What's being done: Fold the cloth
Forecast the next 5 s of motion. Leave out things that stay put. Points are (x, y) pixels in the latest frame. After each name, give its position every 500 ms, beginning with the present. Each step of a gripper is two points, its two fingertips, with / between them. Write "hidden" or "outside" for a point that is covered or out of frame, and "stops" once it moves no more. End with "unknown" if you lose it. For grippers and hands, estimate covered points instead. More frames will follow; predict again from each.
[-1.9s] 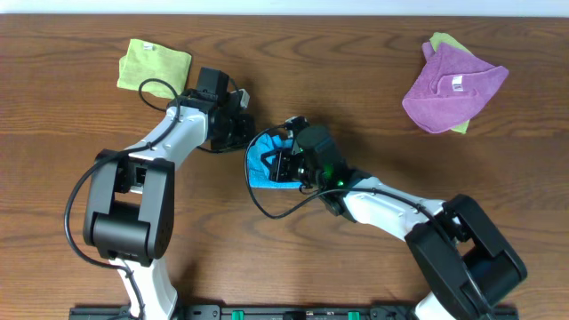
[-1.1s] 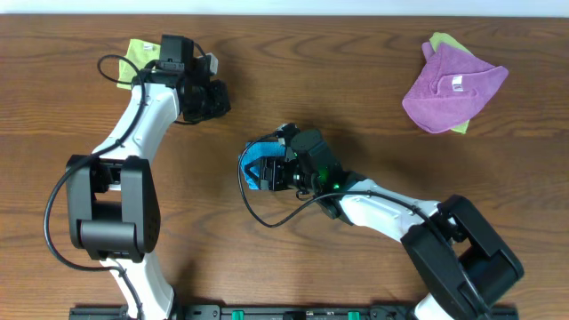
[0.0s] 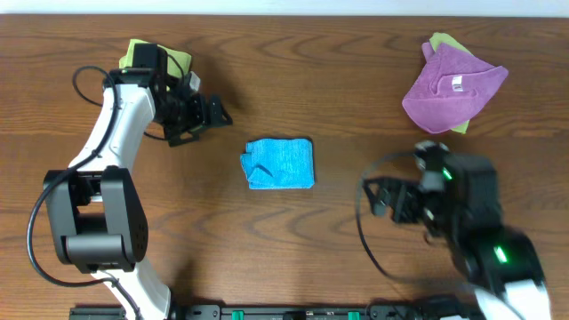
blue cloth: (279, 164) (279, 164) (279, 164) (286, 164) (300, 164) (294, 143) (255, 88) (206, 46) (183, 48) (173, 46) (167, 50)
robot's left gripper: (200, 136)/(231, 122) (223, 163)/(248, 147) (242, 174)/(266, 156) (256, 174)/(277, 156) (279, 179)/(282, 177) (281, 168)/(282, 167) (237, 76)/(238, 76) (197, 43)/(198, 43) (175, 46)/(176, 46) (159, 45)/(160, 45) (154, 62)/(154, 62)
robot's right gripper: (367, 184)/(407, 188) (396, 231)/(437, 233) (401, 225)/(443, 230) stops

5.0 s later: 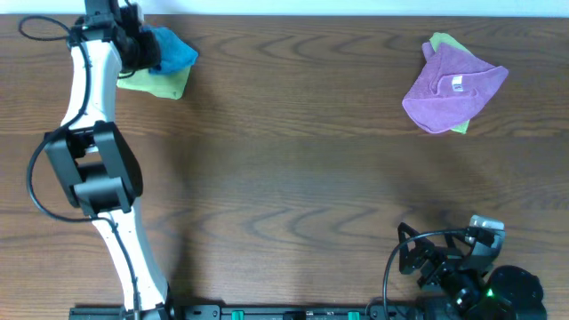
blue cloth: (167, 50) (160, 57) stops
robot's left gripper: (154, 60)/(154, 60) (139, 69)/(144, 68) (114, 72)/(147, 69) (101, 70)/(141, 66) (99, 71)/(141, 65) (132, 86)/(170, 74) (135, 113)/(174, 103) (122, 104)/(166, 97) (128, 171)/(174, 167) (144, 216)/(187, 212) (146, 215)/(189, 214)

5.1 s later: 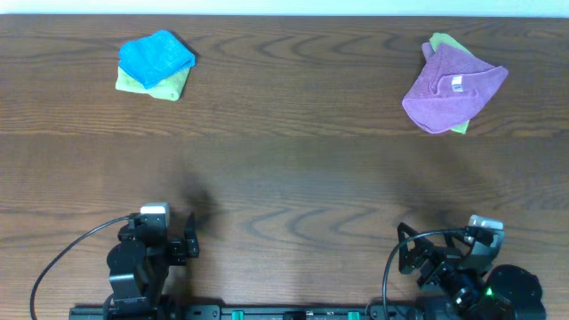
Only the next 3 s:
robot's right gripper: (401, 225)/(443, 230) (401, 225)/(443, 230) (406, 225)/(448, 232) (410, 210)/(455, 220) (395, 219)/(439, 223) stops

